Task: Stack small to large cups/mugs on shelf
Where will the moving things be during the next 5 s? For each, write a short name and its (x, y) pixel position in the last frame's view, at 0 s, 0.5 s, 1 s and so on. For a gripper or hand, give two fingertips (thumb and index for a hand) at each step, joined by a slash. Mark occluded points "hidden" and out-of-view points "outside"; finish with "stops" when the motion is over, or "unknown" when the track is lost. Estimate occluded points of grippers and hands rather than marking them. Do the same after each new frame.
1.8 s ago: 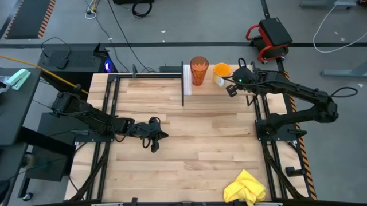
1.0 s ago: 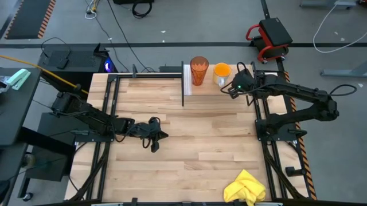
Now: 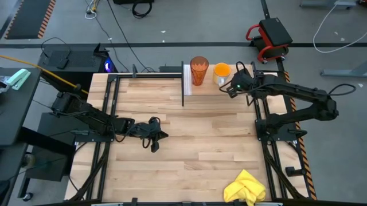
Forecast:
robot's left gripper: (168, 135)/(168, 136) (168, 135)/(168, 136) (168, 135)/(168, 136) (168, 135)/(168, 136) (168, 135)/(168, 136) (168, 135)/(168, 136) (168, 135)/(168, 136) (168, 138)/(168, 138) (167, 132)/(167, 133) (157, 120)/(157, 120) (153, 121)/(153, 121)
robot's right gripper: (239, 80)/(239, 80) (241, 82)/(241, 82) (240, 84)/(240, 84) (238, 84)/(238, 84) (244, 90)/(244, 89) (232, 115)/(232, 115) (223, 145)/(223, 145) (227, 148)/(227, 148) (257, 133)/(257, 132) (274, 118)/(273, 117) (267, 133)/(266, 133)

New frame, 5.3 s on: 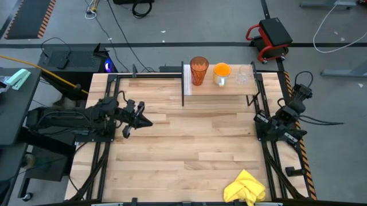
robot's left gripper: (152, 123)/(152, 124) (146, 114)/(145, 114) (137, 108)/(137, 109) (127, 112)/(126, 113) (129, 114)/(129, 114) (130, 112)/(130, 113) (137, 108)/(137, 109) (138, 109)/(138, 109) stops
robot's right gripper: (270, 135)/(269, 135) (279, 127)/(278, 126) (277, 128)/(277, 127) (276, 129)/(275, 129) (272, 126)/(271, 125) (265, 121)/(264, 120) (255, 129)/(255, 129) (250, 133)/(250, 133) (248, 136)/(247, 135) (240, 130)/(240, 130) (233, 115)/(233, 115)

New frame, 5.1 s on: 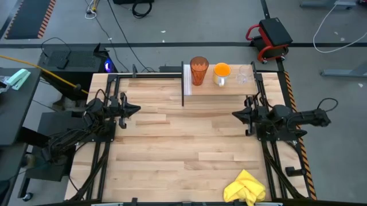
robot's left gripper: (141, 108)/(141, 108) (141, 107)/(141, 108) (138, 105)/(138, 105) (129, 87)/(130, 87) (131, 89)/(132, 90) stops

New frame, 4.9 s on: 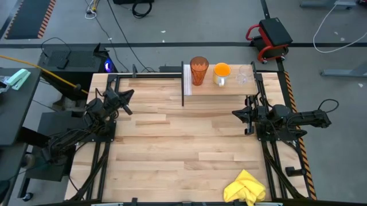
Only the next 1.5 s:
human hand: outside (0, 197)/(1, 193) (0, 191)/(3, 187) (0, 190)/(2, 186)

